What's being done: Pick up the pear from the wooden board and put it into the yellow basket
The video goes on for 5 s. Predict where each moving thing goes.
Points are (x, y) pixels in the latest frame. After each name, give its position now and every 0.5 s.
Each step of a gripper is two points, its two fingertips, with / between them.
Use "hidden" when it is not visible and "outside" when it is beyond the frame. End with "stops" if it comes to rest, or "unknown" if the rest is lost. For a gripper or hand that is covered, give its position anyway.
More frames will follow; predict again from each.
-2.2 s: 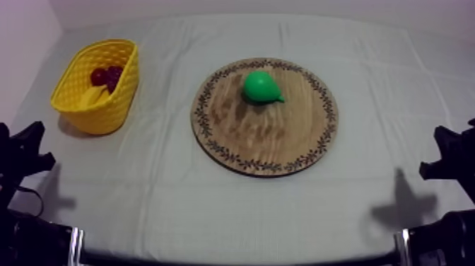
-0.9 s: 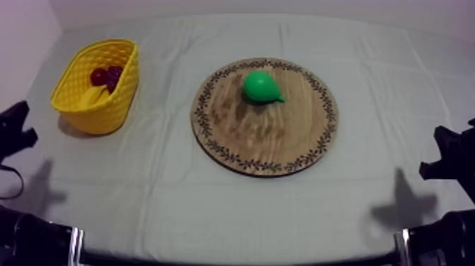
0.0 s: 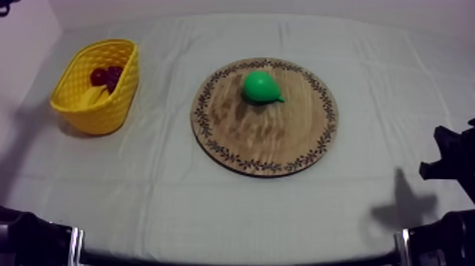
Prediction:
green toy pear: (261, 87) (261, 87) (261, 87) (261, 87) (261, 87) (261, 87) (261, 87) (261, 87) (261, 88) (259, 82) (256, 72)
robot's left gripper: outside outside outside outside (222, 2)/(228, 9) outside/(228, 30) (222, 30)/(239, 68) (245, 53)/(261, 86) (252, 69)/(267, 101) (254, 76)/(269, 106) (250, 72)/(263, 95)

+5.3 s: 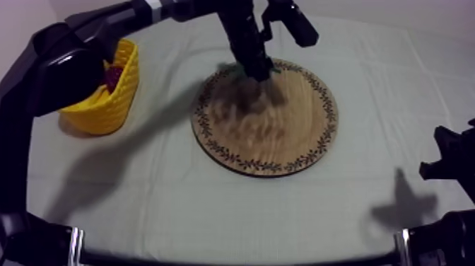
green toy pear: (255, 65) (200, 28) (127, 14) (91, 27) (88, 46) (89, 57) (95, 97) (105, 104) stops
robot's left gripper: (244, 57)/(260, 79) (196, 17)/(215, 37) (108, 18)/(130, 35) (81, 28)/(108, 34) (80, 57)/(106, 60) (77, 59)/(106, 62) (69, 47)/(107, 47) (59, 22)/(66, 22) (34, 44)/(35, 44) (34, 106)/(34, 106) (41, 126)/(42, 126)

